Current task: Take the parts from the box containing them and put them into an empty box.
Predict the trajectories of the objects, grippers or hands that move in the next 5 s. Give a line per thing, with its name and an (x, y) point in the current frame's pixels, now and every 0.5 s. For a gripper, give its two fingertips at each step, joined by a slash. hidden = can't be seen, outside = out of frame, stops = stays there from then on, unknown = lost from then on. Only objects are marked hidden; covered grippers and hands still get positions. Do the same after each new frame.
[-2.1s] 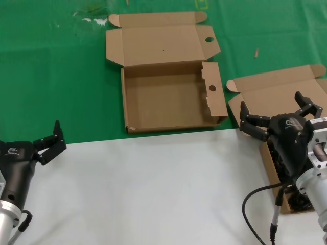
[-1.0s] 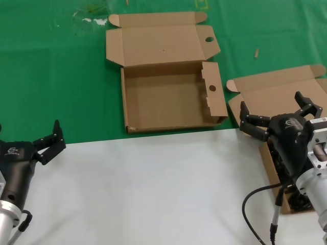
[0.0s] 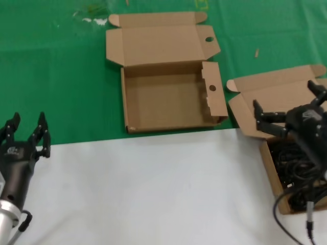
bundled black power cable: (316, 170) (316, 170) (316, 170) (316, 170) (316, 168) (315, 166) (316, 162) (307, 141) (261, 76) (204, 61) (172, 80)
robot's left gripper: (16, 115)/(41, 115) (25, 114)/(33, 114) (27, 114)/(31, 114) stops
robot's right gripper: (255, 104)/(308, 84) (275, 150)/(310, 107) (312, 182)/outside (322, 194)/outside (312, 189)/(320, 147) (308, 180)/(313, 151) (310, 174)/(312, 162) (308, 151)/(310, 142) (251, 76)/(253, 65) (189, 65)/(190, 55) (162, 84)/(163, 75)

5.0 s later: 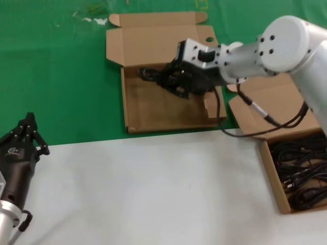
bundled black power cable: (172, 80) (165, 84) (157, 88) stops
robot's left gripper: (27, 114)/(31, 114) (27, 114)/(31, 114) (27, 114)/(31, 114) (27, 114)/(31, 114) (27, 114)/(31, 114) (24, 114)/(34, 114) (13, 116)/(43, 116) (2, 120)/(52, 119) outside/(55, 121) stops
robot's right gripper: (162, 84)/(163, 75) (155, 86)/(157, 78) (152, 82)/(156, 68) (155, 34)/(172, 7) (159, 30)/outside (160, 39)/outside (170, 49)/(216, 13) (187, 61)/(236, 33) (210, 77)/(261, 57) (235, 98)/(287, 86) (243, 105)/(296, 96)

